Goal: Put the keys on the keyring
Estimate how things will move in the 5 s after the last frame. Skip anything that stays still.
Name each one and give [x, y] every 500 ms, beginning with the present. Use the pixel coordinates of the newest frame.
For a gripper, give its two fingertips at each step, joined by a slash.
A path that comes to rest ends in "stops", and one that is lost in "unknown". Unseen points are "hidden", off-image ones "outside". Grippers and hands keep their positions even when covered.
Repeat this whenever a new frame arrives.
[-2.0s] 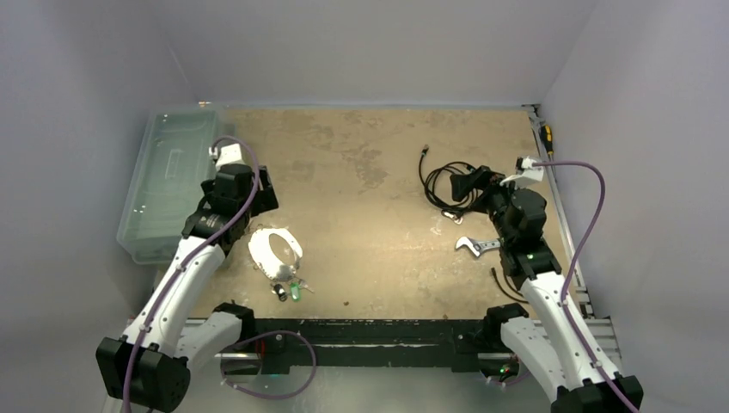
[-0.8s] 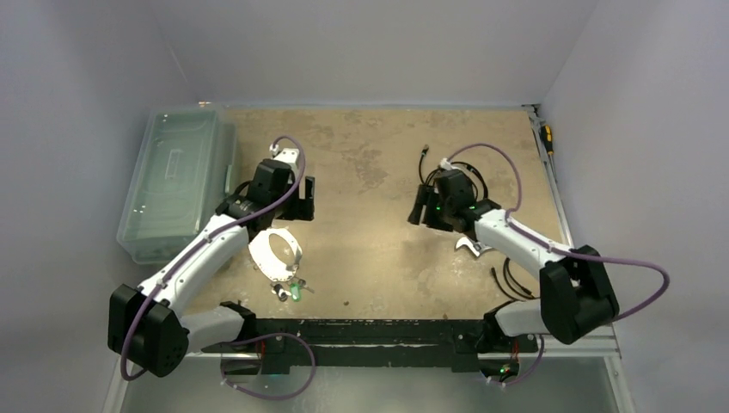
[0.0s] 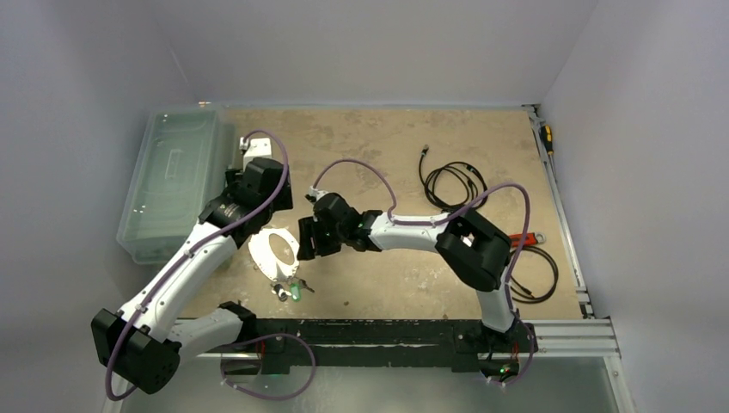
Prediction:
robot's right gripper: [298, 257]/[313, 253] [290, 266]/[304, 262] [291, 273]/[303, 266] [293, 282]/[301, 276] [291, 287]/[300, 279] [291, 283]/[301, 274] [293, 273]/[303, 267] [295, 269]/[304, 265] [294, 268]/[310, 257] [306, 275]/[313, 253] [299, 273]/[301, 251]

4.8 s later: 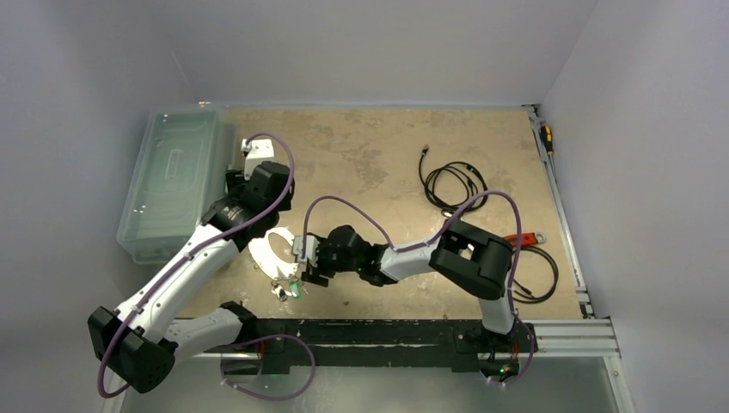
metal keyring plate with tagged keys: [276, 256] [276, 256] [276, 256] [276, 256] [282, 255] [297, 253] [318, 254] [355, 228] [367, 227] [372, 239] [364, 249]
robot's left gripper: [243, 196]/[274, 193] [240, 195]/[272, 192] [241, 195]/[272, 192] [241, 195]/[272, 192] [241, 195]/[272, 192] [249, 194]/[278, 192] [283, 188]/[310, 190] [330, 181]/[350, 191] [358, 184]/[368, 201] [370, 204]/[371, 225] [370, 224]/[369, 228]
robot's right gripper: [302, 276]/[305, 252] [297, 273]/[298, 257] [295, 269]/[295, 265] [294, 268]/[294, 265] [301, 267]/[301, 267] [311, 253]/[311, 253] [326, 249]/[326, 249] [357, 215]/[357, 215] [386, 199]/[386, 199] [377, 217]/[377, 217] [364, 226]/[364, 226]

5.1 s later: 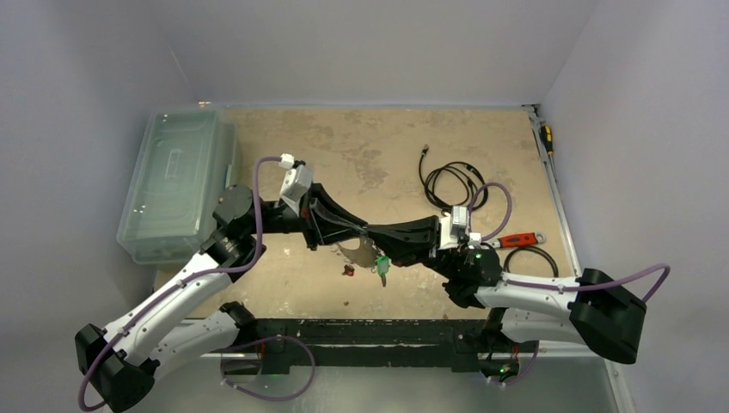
metal keyring plate with tagged keys: [361, 251] [367, 253] [373, 255] [374, 260] [380, 272] [378, 274] [366, 257] stops
robot's left gripper: [368, 226]/[368, 229] [365, 217]/[365, 239] [367, 220]/[366, 233] [371, 222]/[365, 255] [378, 249]/[375, 257] [372, 265]/[372, 267] [377, 248]/[376, 250] [376, 241]/[376, 243] stops
robot's right gripper: [364, 228]/[364, 228] [376, 231]/[376, 231] [380, 244]/[380, 244] [376, 249]/[376, 249] [374, 255]/[374, 255] [375, 258]/[377, 226] [388, 240]/[393, 209] [376, 248]/[382, 227] [372, 248]/[377, 233] [370, 252]/[379, 228] [374, 243]/[375, 239]

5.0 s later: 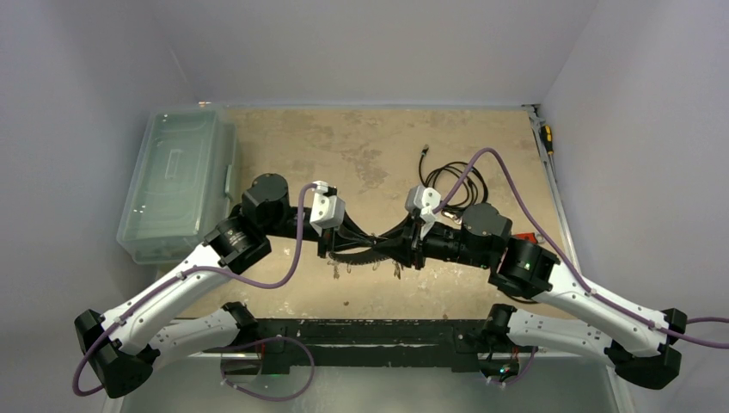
metal keyring plate with tagged keys: [364, 253] [364, 252] [367, 254] [370, 257] [372, 260] [372, 260] [372, 262] [373, 276] [380, 257] [382, 260] [380, 254]
robot's left gripper: [375, 242]/[375, 243] [375, 243]/[375, 244] [373, 226]/[372, 246] [372, 232]/[371, 251] [378, 237]/[378, 249] [380, 240]/[379, 249] [382, 248]/[382, 250] [382, 246]/[382, 247] [381, 240]/[381, 242] [382, 232]/[382, 234] [381, 225]/[381, 226]
robot's right gripper: [373, 245]/[375, 238] [372, 242]/[372, 241] [372, 244]/[372, 243] [376, 248]/[376, 247] [376, 251]/[377, 250] [377, 251]/[377, 250] [378, 252]/[378, 251] [375, 261]/[381, 238] [381, 258]/[392, 229] [377, 254]/[389, 229] [373, 249]/[384, 232]

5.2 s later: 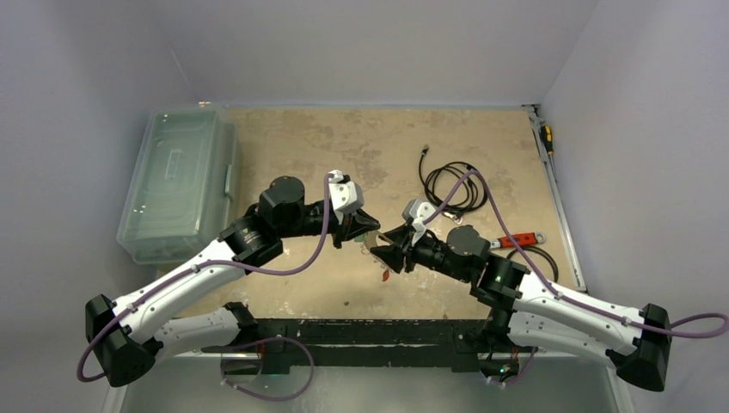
metal keyring plate with tagged keys: [379, 251] [375, 250] [377, 251] [374, 258] [367, 270] [367, 270] [367, 270] [367, 270] [367, 270] [366, 257] [366, 237]
robot's left gripper: [380, 224]/[380, 225] [379, 221]/[379, 222] [377, 215]/[377, 216] [373, 207]/[373, 208] [357, 191]/[367, 201] [336, 204]/[358, 212] [345, 241]/[354, 243] [350, 247]/[355, 247] [349, 247]/[352, 247] [350, 245]/[352, 245] [358, 208]/[359, 208]
robot's right gripper: [371, 248]/[378, 236] [373, 242]/[373, 242] [371, 238]/[371, 238] [367, 236]/[369, 232] [362, 237]/[373, 224] [379, 234]/[397, 226] [406, 231]/[424, 227] [411, 233]/[428, 229] [411, 234]/[427, 230] [412, 234]/[426, 231] [417, 227]/[431, 222]

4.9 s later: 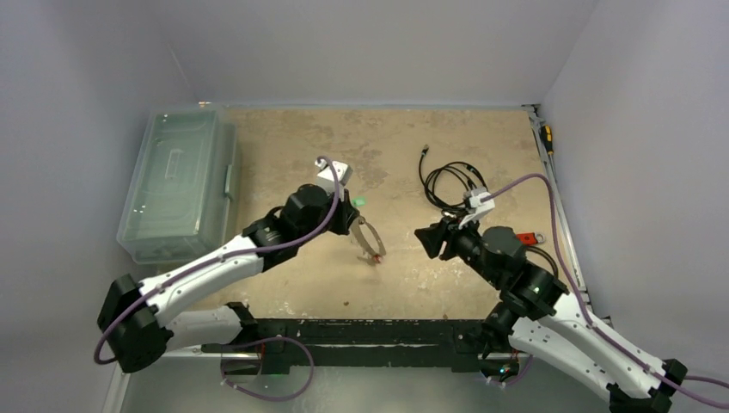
metal keyring plate with tagged keys: [366, 236] [367, 243] [368, 250] [370, 241] [371, 221] [369, 211] [364, 218] [370, 223] [386, 226] [395, 229] [395, 229]
robot's left gripper: [357, 211]/[358, 212] [362, 206]/[362, 207] [363, 225]/[363, 227] [365, 216]/[365, 217] [364, 202]/[365, 204] [363, 196]/[364, 197] [364, 194]/[364, 195] [353, 178]/[367, 200] [362, 174]/[371, 194] [373, 205]/[376, 213] [380, 206]/[384, 211]
robot's right gripper: [416, 229]/[430, 224] [410, 223]/[422, 209] [387, 233]/[392, 213] [376, 232]/[379, 214] [370, 226]/[377, 211] [359, 220]/[369, 210] [360, 204]/[360, 204] [368, 201]/[368, 201] [383, 209]/[383, 209] [391, 215]/[391, 215] [390, 214]/[390, 214]

